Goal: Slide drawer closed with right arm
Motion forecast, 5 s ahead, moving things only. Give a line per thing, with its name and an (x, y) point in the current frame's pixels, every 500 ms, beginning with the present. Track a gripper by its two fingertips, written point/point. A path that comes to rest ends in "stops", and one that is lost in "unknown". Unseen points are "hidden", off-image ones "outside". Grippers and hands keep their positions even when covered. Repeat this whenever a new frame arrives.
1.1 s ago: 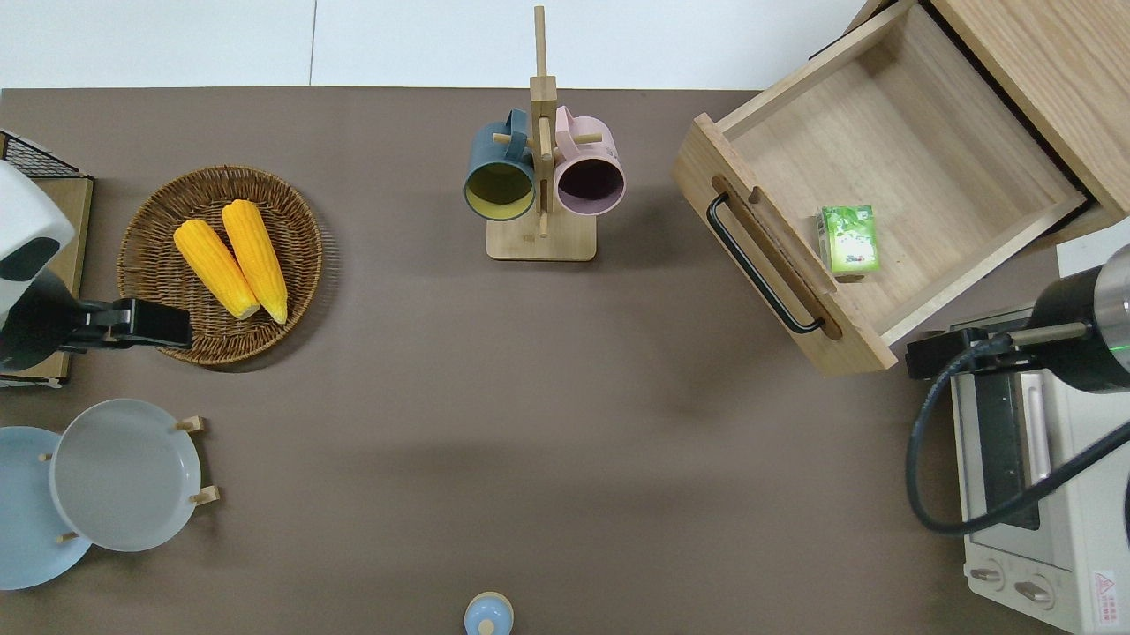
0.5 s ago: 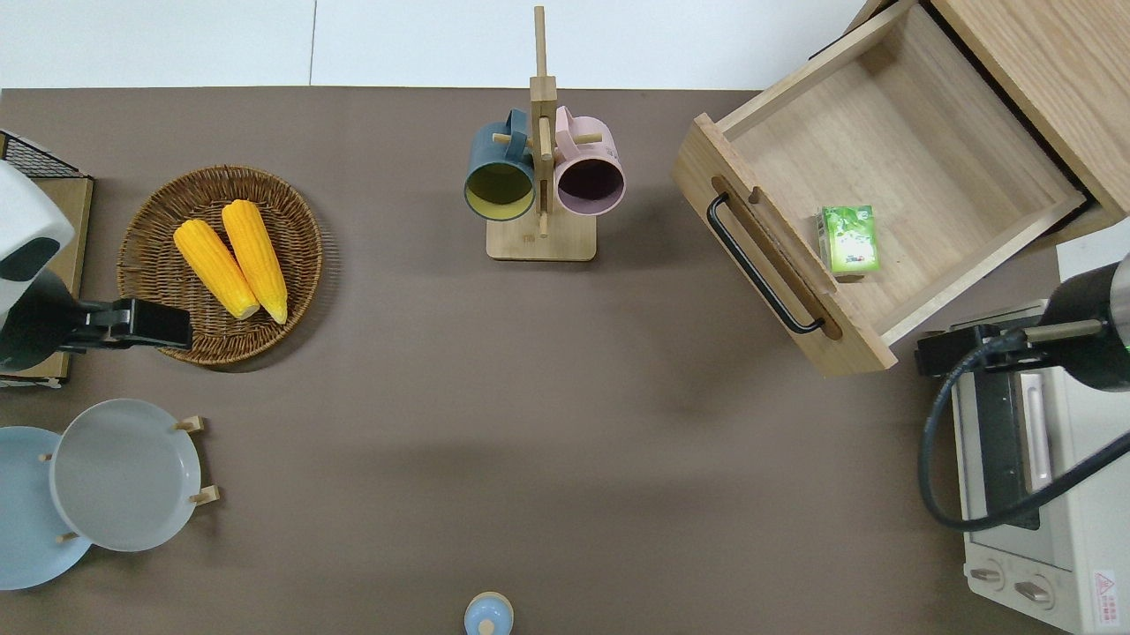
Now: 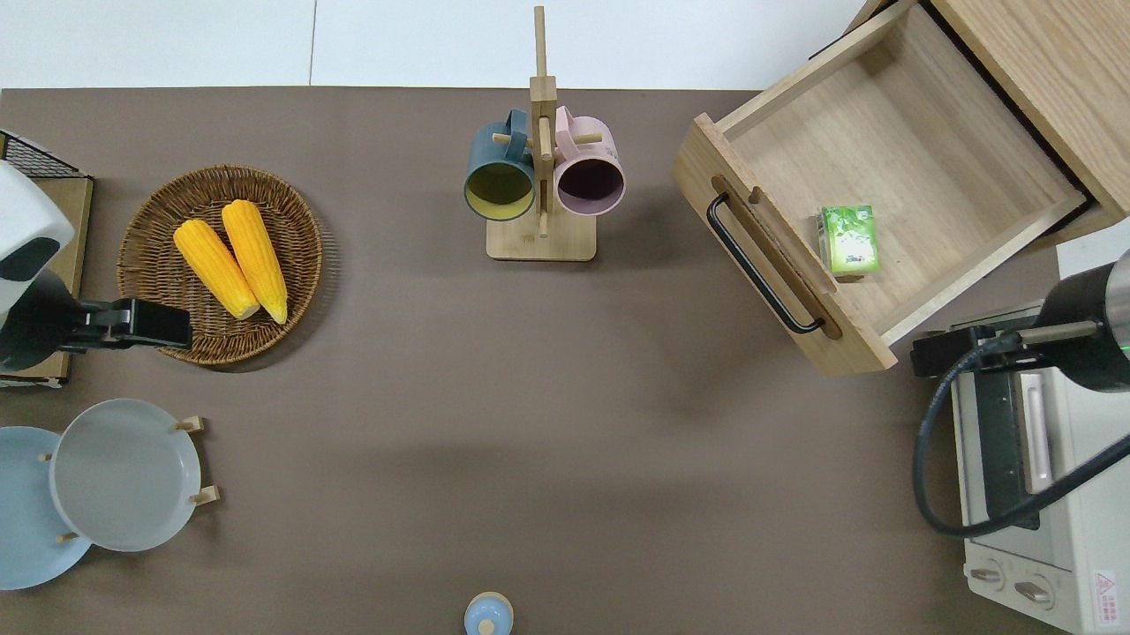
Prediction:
wooden drawer with black handle: (872, 187) (872, 187) (872, 187) (872, 187) (872, 187) (872, 187) (872, 187) (872, 187) (872, 187) (879, 182) (911, 160)
small green carton: (849, 240) (849, 240) (849, 240) (849, 240) (849, 240) (849, 240) (849, 240) (849, 240) (849, 240) (856, 235) (887, 213)
robot's right gripper: (1018, 353)/(917, 364) (1012, 354)/(925, 361) (940, 366)/(927, 366) (884, 377)/(883, 377) (797, 379)/(796, 379) (734, 363)/(734, 363) (727, 344)/(727, 344) (708, 332)/(707, 331) (717, 325)/(717, 325) (739, 313)/(738, 313) (777, 301)/(777, 300)

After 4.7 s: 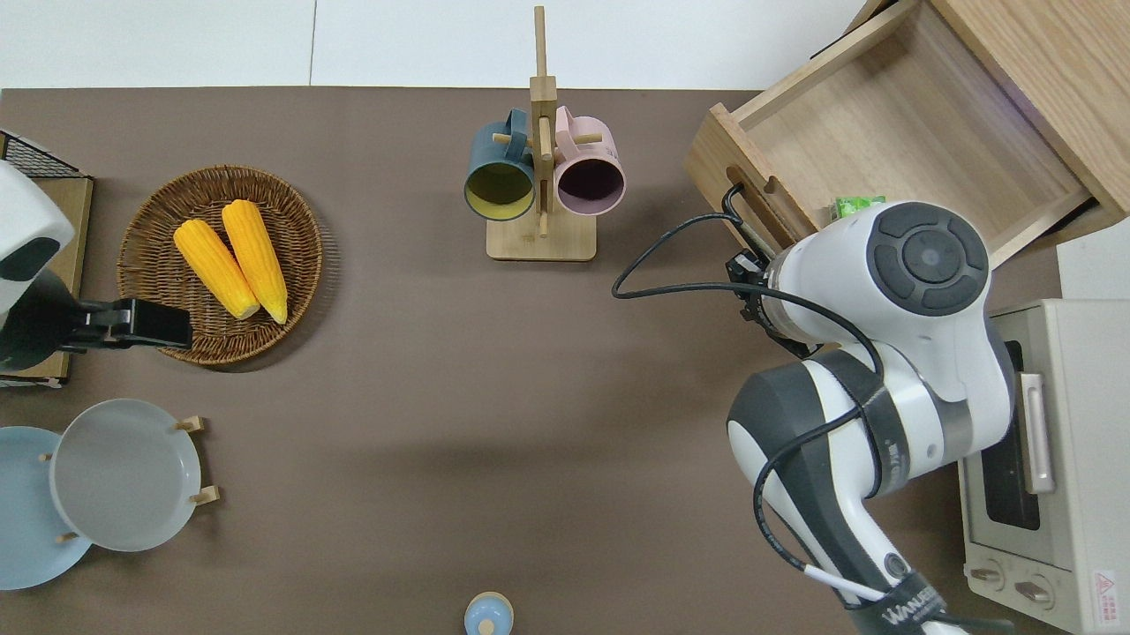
wooden drawer with black handle: (886, 176) (933, 145) (973, 117) (1013, 90) (1045, 68) (1059, 59) stops
small green carton: (863, 229) (908, 198) (948, 170) (988, 143) hidden hidden hidden hidden hidden hidden hidden
robot's right gripper: (750, 309)/(749, 308) (802, 292)/(802, 291) (853, 276)/(853, 275) (914, 256)/(914, 256) (954, 236)/(953, 235) (975, 228)/(975, 227) (977, 226)/(976, 225) (927, 235)/(926, 235) (971, 300)/(943, 296) (1053, 346)/(960, 350) (1053, 351)/(960, 360)

